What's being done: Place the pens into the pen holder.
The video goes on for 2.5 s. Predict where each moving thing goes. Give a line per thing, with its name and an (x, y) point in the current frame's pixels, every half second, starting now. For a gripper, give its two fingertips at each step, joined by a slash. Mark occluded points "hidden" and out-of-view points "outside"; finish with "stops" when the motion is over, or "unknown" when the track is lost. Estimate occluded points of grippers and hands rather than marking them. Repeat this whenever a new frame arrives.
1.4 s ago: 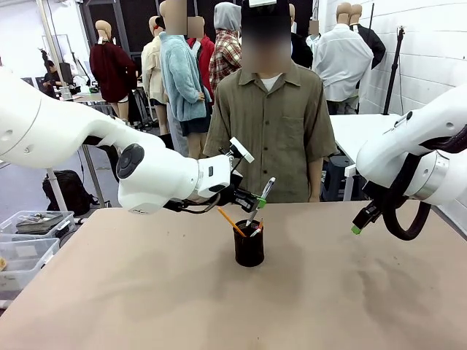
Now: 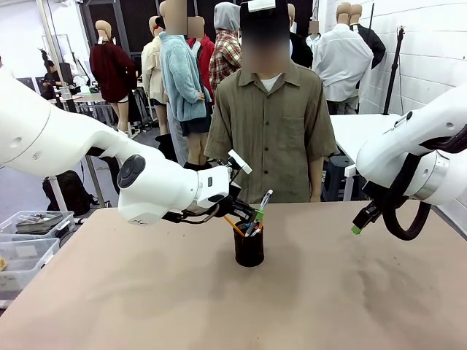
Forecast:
white and gray pen: (258, 214) (257, 215) (257, 223) (257, 227) stops
robot's left gripper: (261, 217)/(259, 215) (260, 218)/(257, 216) (260, 222)/(254, 217) (257, 211)/(246, 203) (231, 190)/(219, 181) (181, 189)/(169, 182)

